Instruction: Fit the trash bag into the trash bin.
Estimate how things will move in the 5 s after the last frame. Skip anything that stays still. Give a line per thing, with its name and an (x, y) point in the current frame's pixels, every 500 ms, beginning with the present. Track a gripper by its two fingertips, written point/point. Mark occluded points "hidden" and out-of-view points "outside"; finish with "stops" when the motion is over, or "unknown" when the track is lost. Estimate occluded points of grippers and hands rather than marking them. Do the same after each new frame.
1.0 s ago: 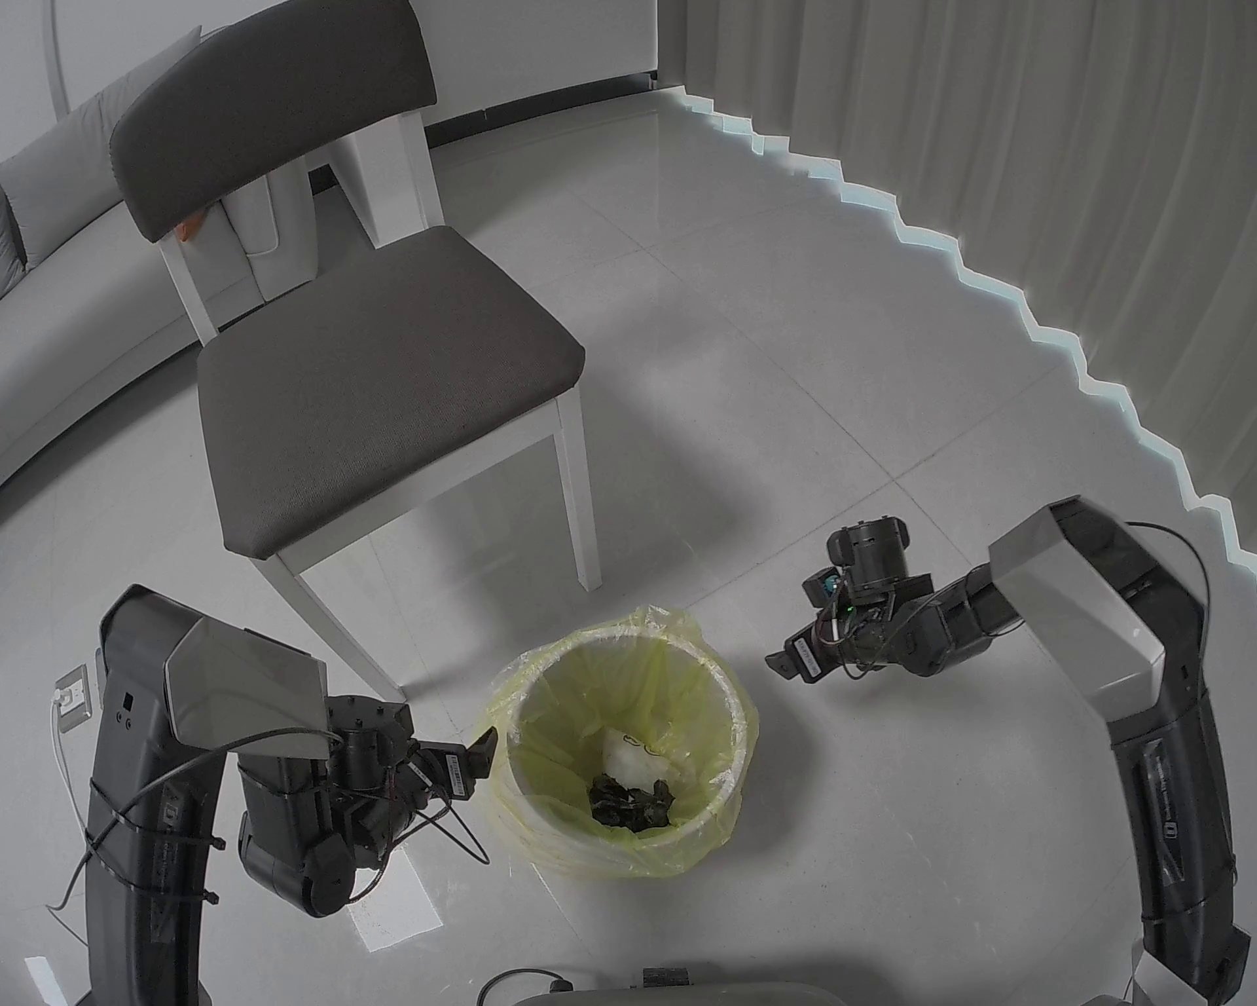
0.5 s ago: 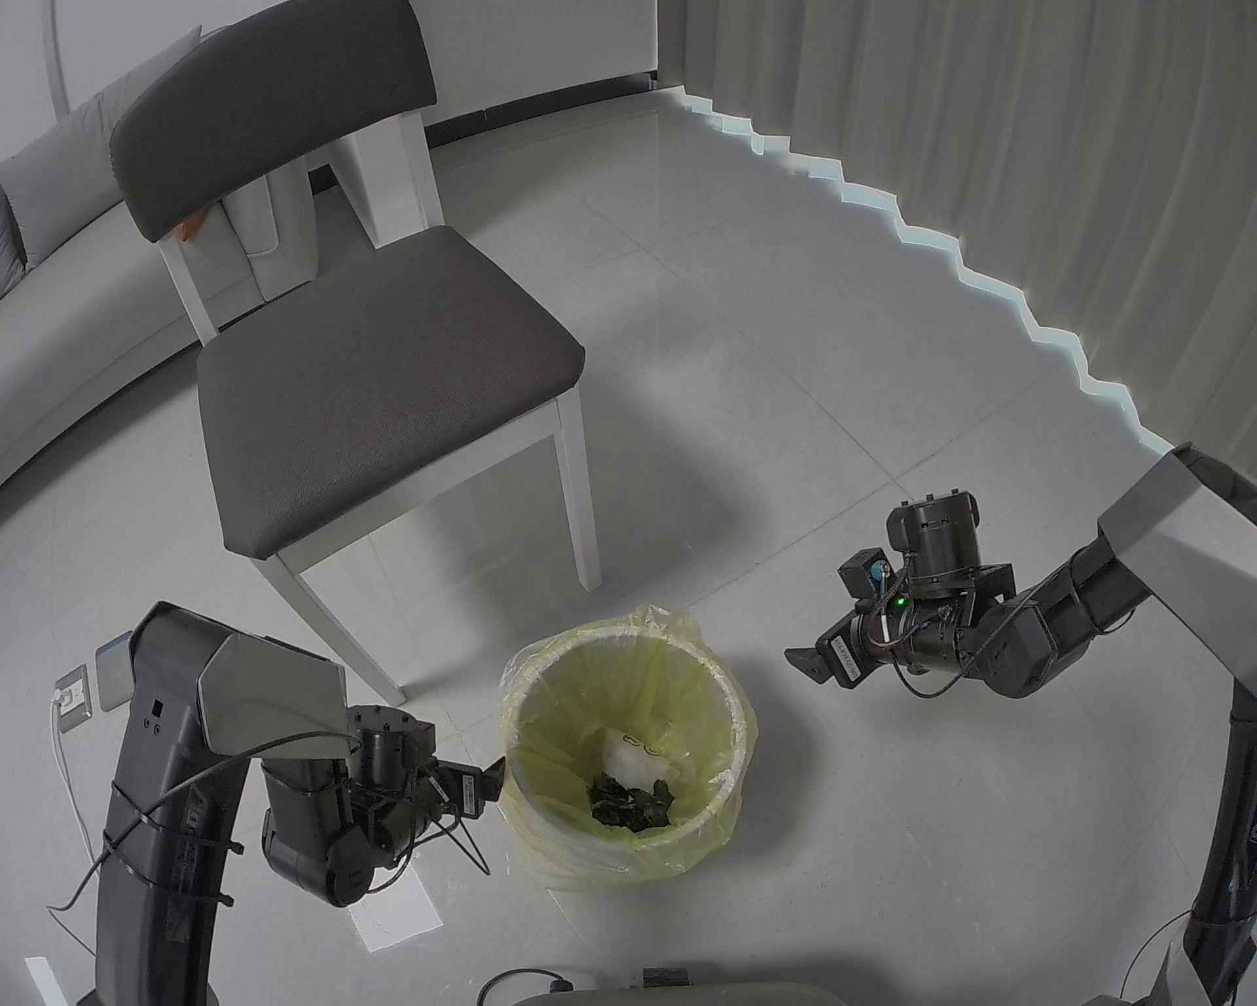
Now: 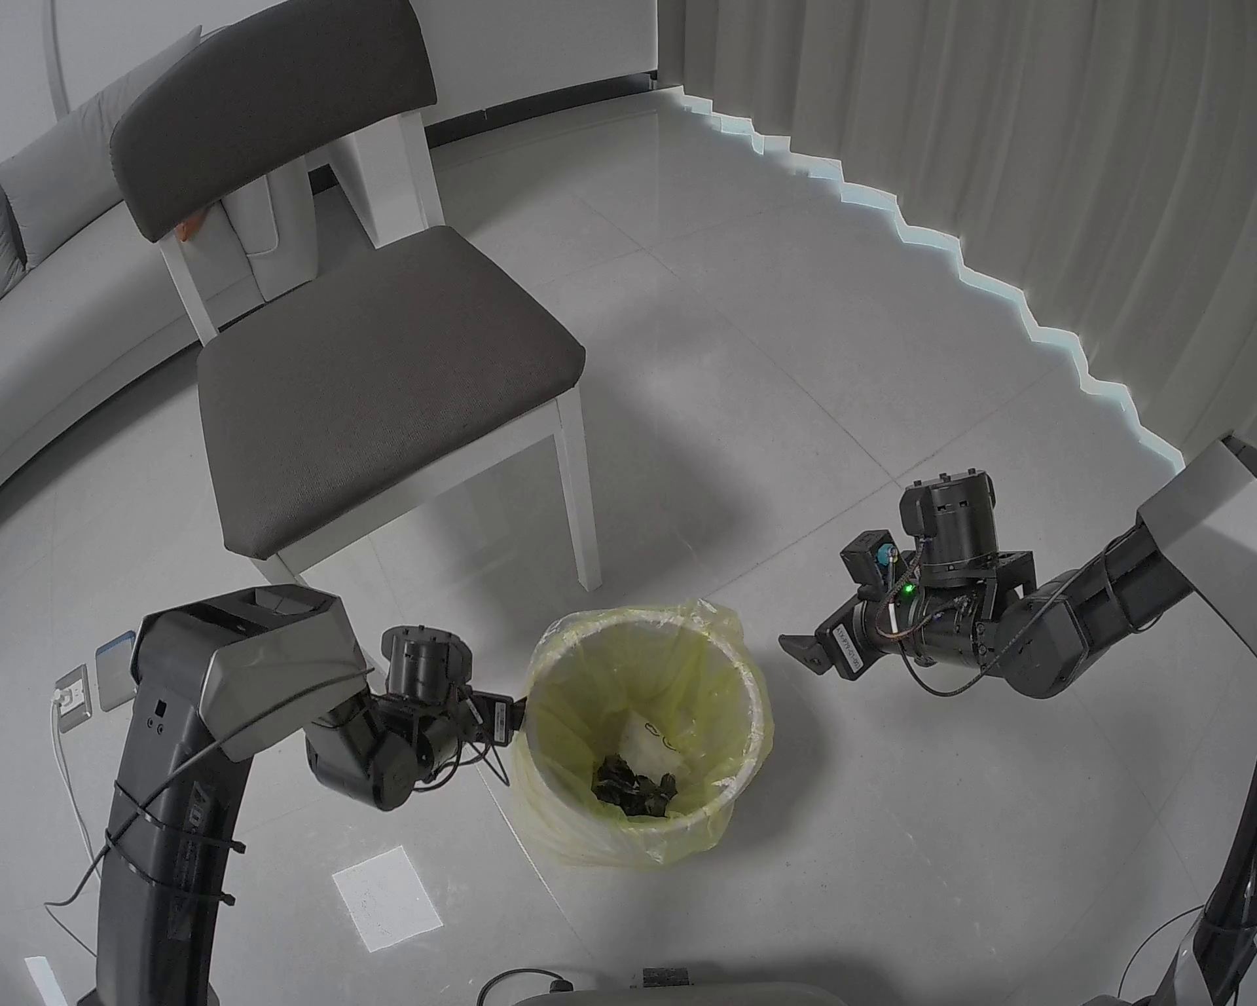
robot's left gripper: (453, 689)/(531, 704) (430, 664)/(505, 674) (379, 673)/(455, 680) (411, 693)/(487, 697) (449, 665)/(523, 669) (480, 637)/(554, 640) (434, 625)/(510, 620) (363, 617)/(451, 614) (197, 527)/(280, 519) (27, 644)/(78, 668) outside/(45, 812)
robot's right gripper: (786, 635)/(860, 575) (788, 637)/(862, 577) (780, 641)/(855, 580) (789, 658)/(864, 592) (800, 654)/(876, 589) (808, 646)/(883, 583) (820, 626)/(897, 569) (894, 621)/(976, 572) (1049, 619)/(1133, 579) (1192, 695)/outside (1210, 803)/outside

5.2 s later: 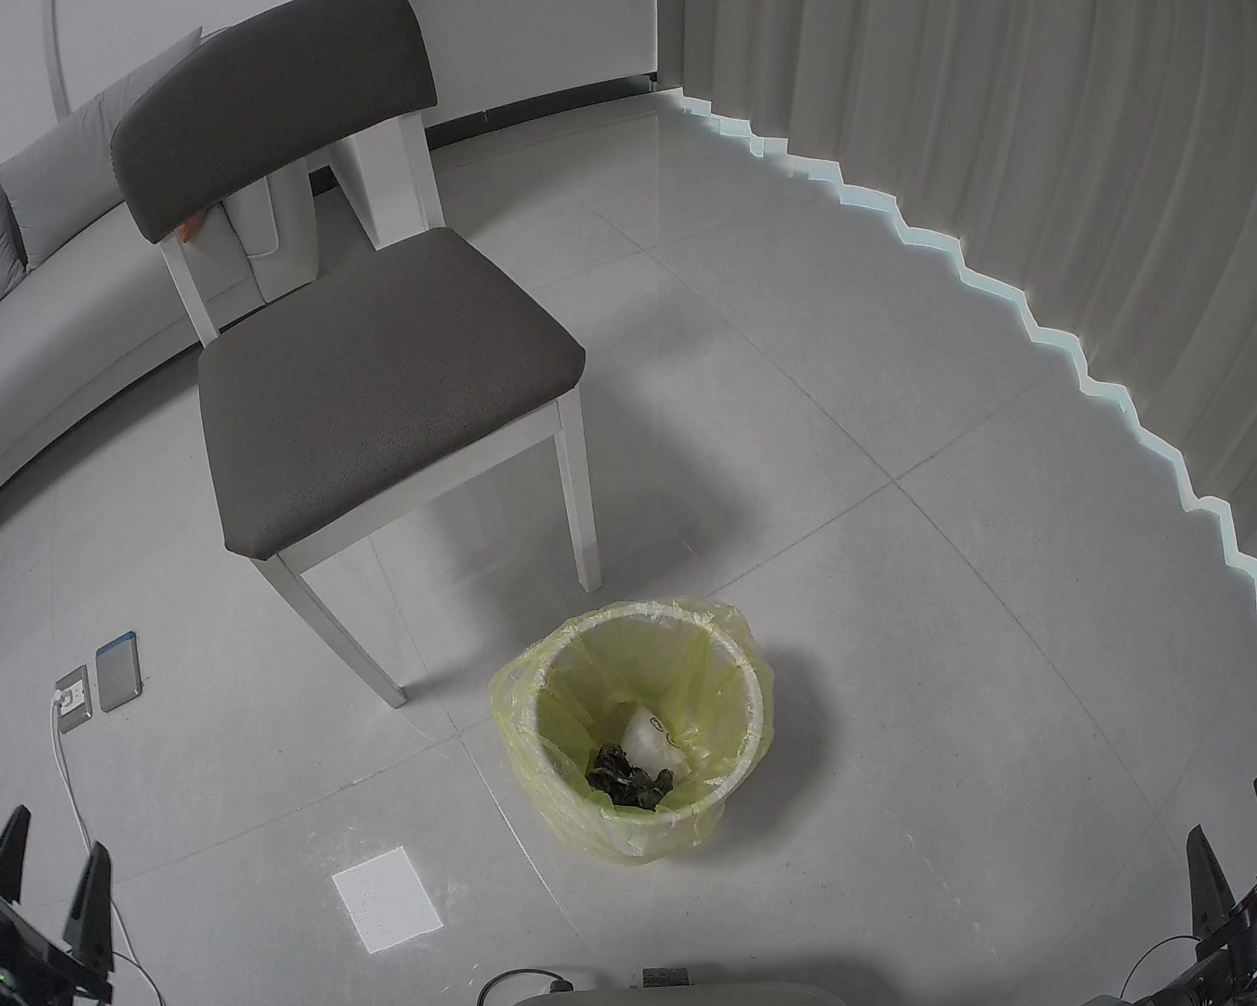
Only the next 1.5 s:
robot's left gripper: (30, 812)/(106, 852) (60, 841)/(146, 884) stops

